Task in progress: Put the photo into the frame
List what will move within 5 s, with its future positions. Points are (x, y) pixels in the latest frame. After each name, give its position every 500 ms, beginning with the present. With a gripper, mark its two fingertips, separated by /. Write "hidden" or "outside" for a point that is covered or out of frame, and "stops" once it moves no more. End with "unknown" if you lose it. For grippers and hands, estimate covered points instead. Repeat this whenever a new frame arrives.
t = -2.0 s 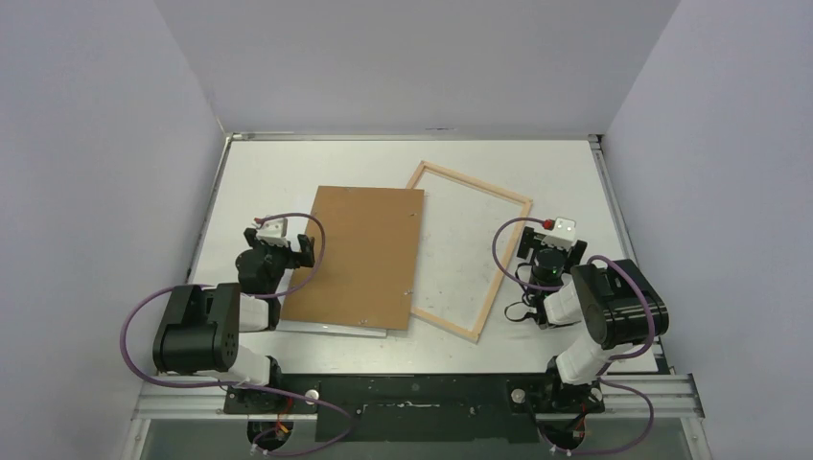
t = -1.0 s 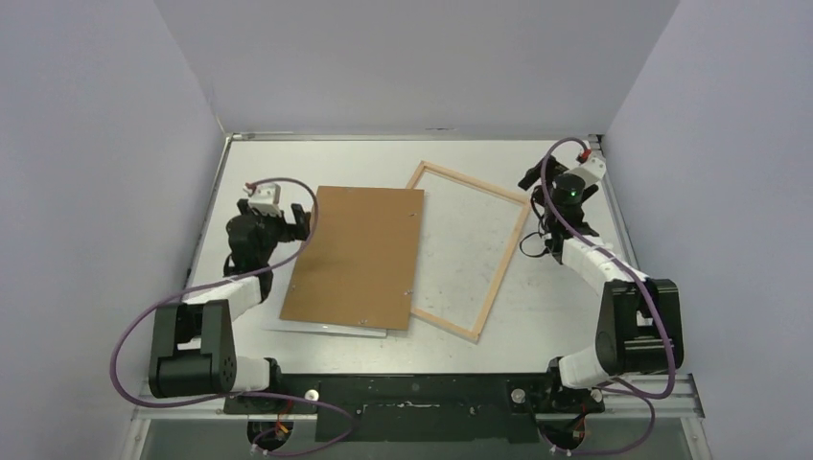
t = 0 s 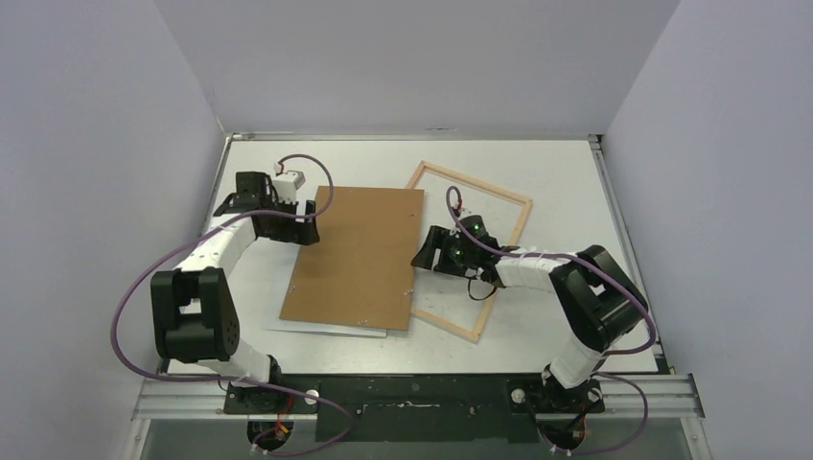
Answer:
brown backing board: (358, 255) (353, 254) (346, 252) (344, 253) (343, 253) (343, 253) (343, 253) (343, 253) (341, 252) (337, 250) (335, 247)
white photo sheet: (340, 262) (336, 260) (331, 258) (328, 258) stops
robot's left gripper: (289, 233)/(318, 238) (300, 246)/(328, 256) (323, 255)/(347, 277) (347, 270)/(358, 307) (341, 279)/(348, 317) (342, 276)/(349, 315) (342, 273)/(350, 312) (344, 274)/(352, 312) (349, 278)/(356, 316) (360, 251)/(379, 285) (371, 239)/(395, 270)
robot's right gripper: (413, 263)/(434, 268) (402, 263)/(416, 267) (391, 253)/(404, 256) (402, 259)/(414, 262) (401, 259)/(408, 262) (399, 265)/(403, 267) (397, 266)/(400, 268) (398, 269)/(400, 270) (394, 270)/(396, 271) (392, 256)/(393, 257) (395, 255)/(397, 256)

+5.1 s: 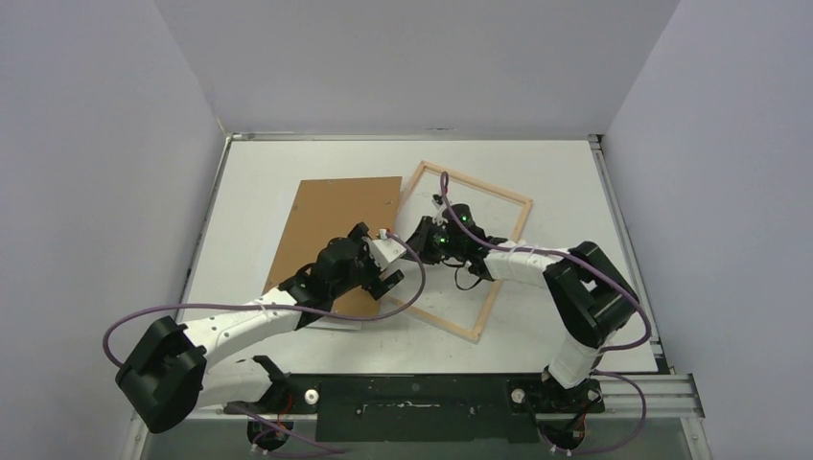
brown backing board: (334, 247) (337, 244) (339, 242) (340, 239) (321, 233) (303, 226) (295, 226) (290, 224) stops
clear plastic pane: (357, 250) (375, 245) (393, 241) (411, 236) (431, 233) (436, 226) (459, 218) (467, 218) (471, 216) (476, 213) (482, 213)
robot's left gripper: (371, 242)/(395, 273) (359, 241)/(381, 271) (344, 232)/(368, 261) (384, 237)/(404, 269) (359, 229)/(379, 259) (338, 227)/(359, 258) (349, 287)/(354, 324) (329, 273)/(337, 309) (331, 279)/(338, 318) (375, 224)/(396, 251) (376, 201)/(399, 218)
robot's right gripper: (397, 252)/(399, 253) (426, 246)/(428, 247) (447, 248)/(449, 249) (451, 230)/(453, 231) (466, 229)/(468, 230) (469, 219)/(471, 220) (509, 197)/(511, 199) (512, 205)/(514, 206) (512, 205)/(514, 206) (519, 198)/(521, 199) (522, 201)/(525, 202)

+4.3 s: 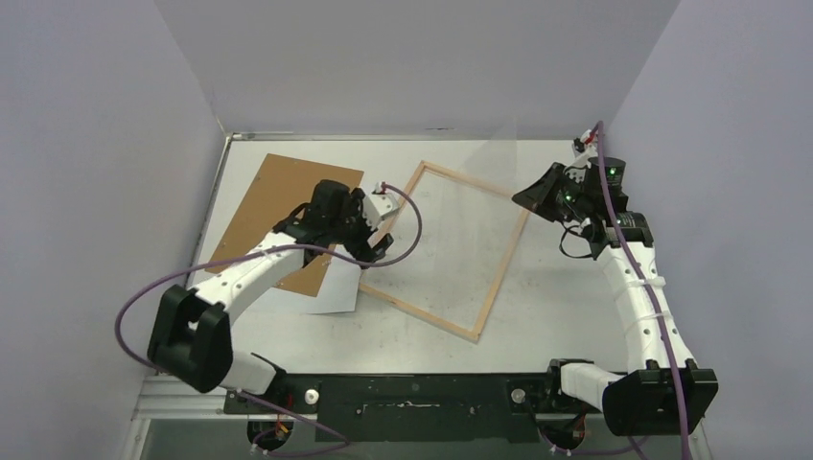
clear plastic pane: (474, 213) (480, 213) (485, 213) (489, 207) (492, 196) (475, 188) (413, 188) (379, 213) (383, 223) (388, 228) (392, 230)
robot's left gripper: (366, 224)/(385, 255) (373, 200)/(397, 221) (380, 214)/(397, 225) (390, 225)/(393, 226) (389, 233)/(393, 232) (374, 241)/(404, 230) (311, 152)/(340, 157) (299, 182)/(309, 205) (312, 189)/(317, 222) (294, 174)/(301, 204) (316, 192)/(319, 222)
robot's right gripper: (515, 198)/(517, 199) (521, 202)/(523, 203) (525, 200)/(527, 202) (526, 195)/(528, 196) (527, 179)/(529, 180) (522, 163)/(524, 165) (464, 167)/(465, 168) (426, 192)/(427, 191) stops

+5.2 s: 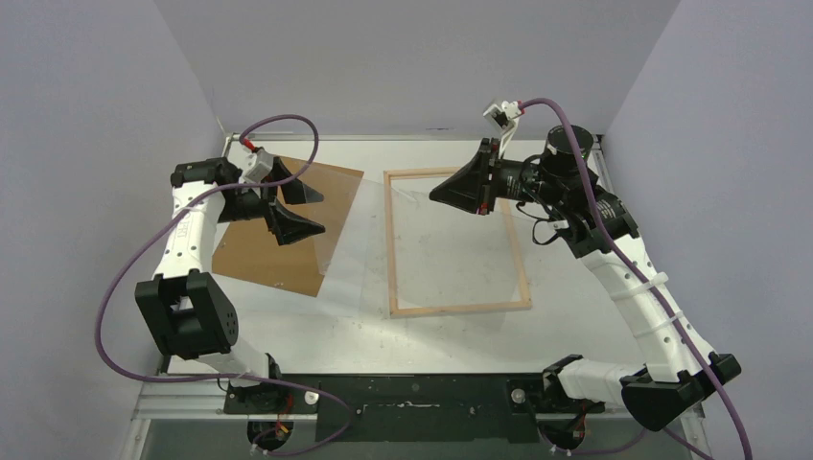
clear plastic pane: (394, 231) (408, 225) (411, 228) (398, 242) (387, 243) (381, 243) (376, 243) (376, 239) (416, 223) (483, 195) (538, 162)
robot's left gripper: (324, 197)/(325, 226) (332, 212)/(332, 216) (338, 213)/(338, 215) (333, 208)/(333, 210) (311, 205)/(311, 207) (306, 209)/(307, 210) (306, 209)/(306, 210) (306, 208)/(306, 209) (306, 193)/(310, 214) (323, 169)/(344, 182) (370, 193)/(382, 219)
robot's right gripper: (431, 193)/(432, 191) (457, 177)/(458, 176) (459, 176)/(460, 174) (456, 198)/(475, 189) (483, 221)/(511, 221) (465, 275)/(486, 279) (452, 267)/(467, 272) (443, 272)/(446, 272) (501, 190)/(503, 191) (524, 165)/(526, 166) (575, 124)/(578, 126)

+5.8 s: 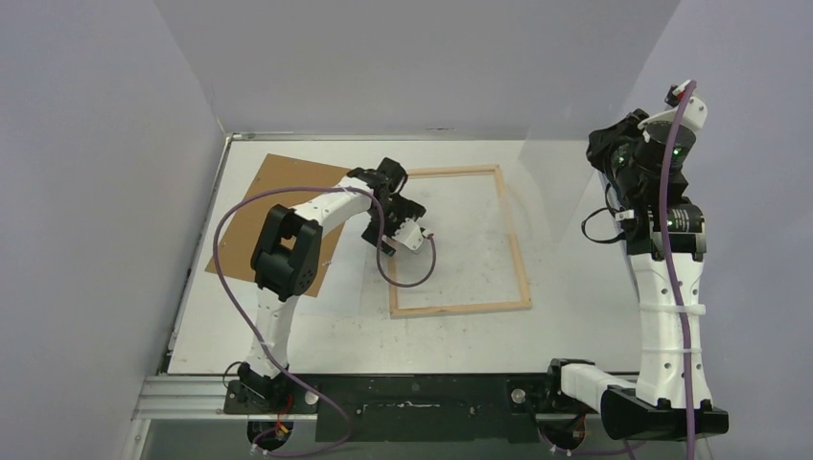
light wooden frame: (453, 240) (467, 238) (471, 241) (459, 243) (453, 244) (453, 244) (448, 245) (428, 247) stops
clear plastic pane: (559, 172) (559, 172) (556, 168) (552, 166) (543, 160) (483, 147) (434, 171) (425, 217) (421, 201) (400, 195) (380, 199)
robot's left gripper: (404, 218)/(383, 244) (409, 244)/(403, 254) (432, 275)/(431, 282) (447, 290)/(449, 296) (437, 269)/(449, 291) (325, 187)/(349, 197) (288, 196)/(317, 204) (290, 208)/(319, 215) (303, 231)/(322, 233) (296, 233)/(312, 228) (273, 222)/(288, 210)
robot's right gripper: (595, 134)/(598, 136) (596, 134)/(599, 136) (594, 129)/(597, 131) (587, 129)/(590, 131) (579, 129)/(582, 130) (486, 113)/(489, 115) (485, 171)/(487, 172) (482, 199)/(485, 200) (475, 174)/(477, 175) (463, 150)/(464, 150) (451, 155)/(452, 155)

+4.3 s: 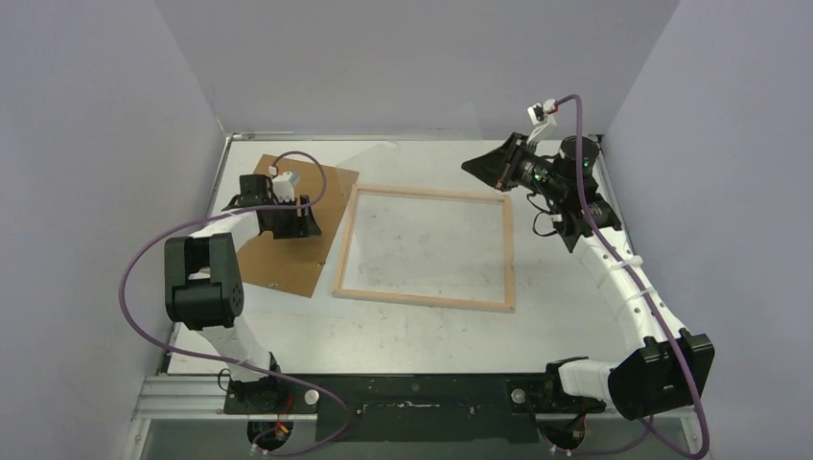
clear plastic pane: (408, 193) (388, 197) (390, 228) (404, 252) (412, 248) (419, 246) (424, 246) stops
robot's left gripper: (302, 233)/(320, 232) (286, 224)/(300, 215) (263, 224)/(277, 210) (270, 230)/(285, 218) (280, 231)/(294, 221) (292, 236)/(307, 228) (298, 240)/(314, 233) (301, 241)/(316, 235) stops
robot's right gripper: (463, 164)/(465, 164) (454, 145)/(455, 145) (447, 191)/(448, 192) (461, 203)/(462, 204) (468, 209)/(470, 210) (476, 213)/(477, 214) (480, 215)/(481, 216) (482, 218)/(484, 220) stops

